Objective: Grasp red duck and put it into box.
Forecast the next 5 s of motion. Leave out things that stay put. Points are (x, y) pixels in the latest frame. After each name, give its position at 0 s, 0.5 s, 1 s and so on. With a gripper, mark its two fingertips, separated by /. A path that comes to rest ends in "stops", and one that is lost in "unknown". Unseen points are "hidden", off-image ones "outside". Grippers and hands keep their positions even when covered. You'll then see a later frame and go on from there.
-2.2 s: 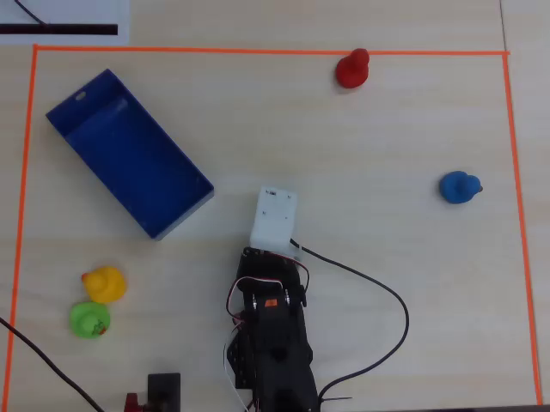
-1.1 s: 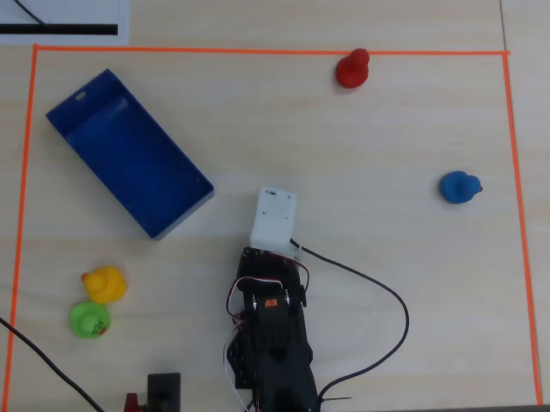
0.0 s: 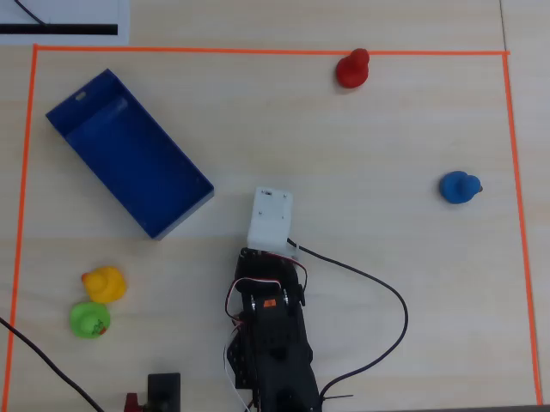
gripper: (260, 255)/(257, 254) (276, 219)/(261, 215) (336, 114)/(304, 102) (376, 67)/(342, 51) (400, 36)/(367, 20) (401, 46)/(371, 29) (392, 56)/(364, 39) (382, 59)/(355, 42) (376, 69)/(350, 53) (370, 61)/(346, 44) (362, 66)/(358, 63)

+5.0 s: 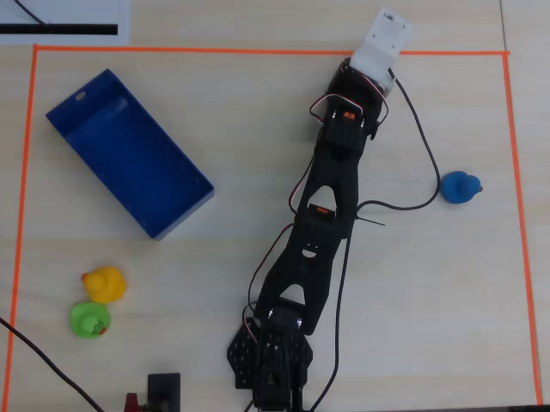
red duck: hidden (352, 54) (227, 107) (137, 168) (133, 161) (152, 153) stops
gripper: (362, 66)/(358, 63) (360, 56)/(357, 52) (239, 110)/(235, 107) (150, 164)/(145, 162) (131, 168)/(119, 164) (155, 143)/(130, 134) (265, 116)/(265, 116) (282, 176)/(282, 176) (274, 244)/(274, 244) (272, 255)/(271, 255) (272, 255)/(271, 255)

